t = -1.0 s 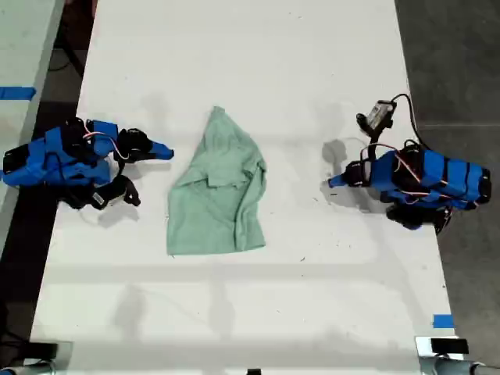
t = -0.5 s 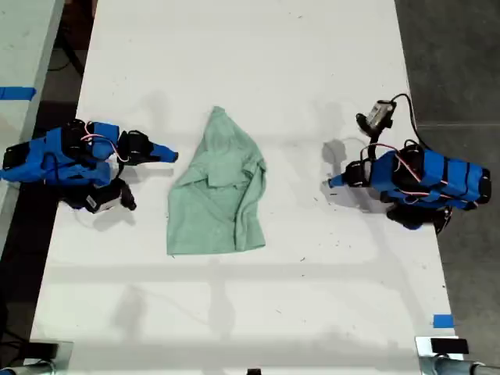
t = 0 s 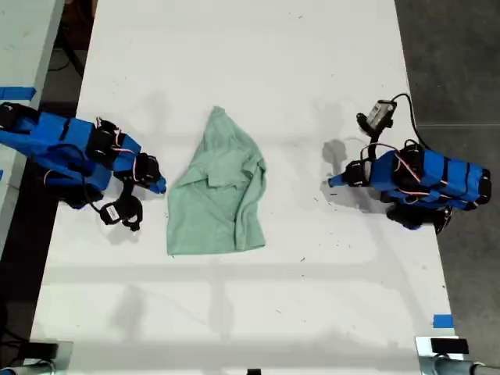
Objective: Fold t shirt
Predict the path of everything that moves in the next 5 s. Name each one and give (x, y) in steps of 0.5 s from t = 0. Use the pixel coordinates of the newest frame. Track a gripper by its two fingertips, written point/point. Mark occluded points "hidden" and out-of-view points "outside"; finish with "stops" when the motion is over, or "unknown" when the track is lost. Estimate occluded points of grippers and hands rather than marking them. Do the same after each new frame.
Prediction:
green t-shirt: (217, 195) (212, 194) (206, 194) (204, 191) (215, 185) stops
robot's left gripper: (170, 189)/(170, 189) (171, 215)/(183, 217) (176, 212)/(180, 212) (159, 202)/(159, 202) (225, 204)/(225, 204) (230, 205)/(247, 208) (193, 175)/(210, 174) (176, 184)/(177, 184) (174, 163)/(174, 163) stops

